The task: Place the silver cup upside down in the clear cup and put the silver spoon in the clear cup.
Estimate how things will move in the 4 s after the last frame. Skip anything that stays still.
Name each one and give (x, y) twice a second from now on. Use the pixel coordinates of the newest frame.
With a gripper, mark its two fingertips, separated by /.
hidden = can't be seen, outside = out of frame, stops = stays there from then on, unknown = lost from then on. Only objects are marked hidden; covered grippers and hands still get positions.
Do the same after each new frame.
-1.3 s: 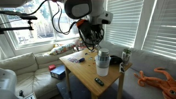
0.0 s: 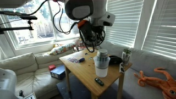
gripper: (98, 42)/(98, 42) (99, 43)/(99, 42) (99, 43)/(98, 42) (98, 47)/(97, 45) (99, 52)/(96, 45) (100, 52)/(95, 43) (103, 47)/(98, 39) (102, 41)/(94, 34) (103, 36)/(92, 35)

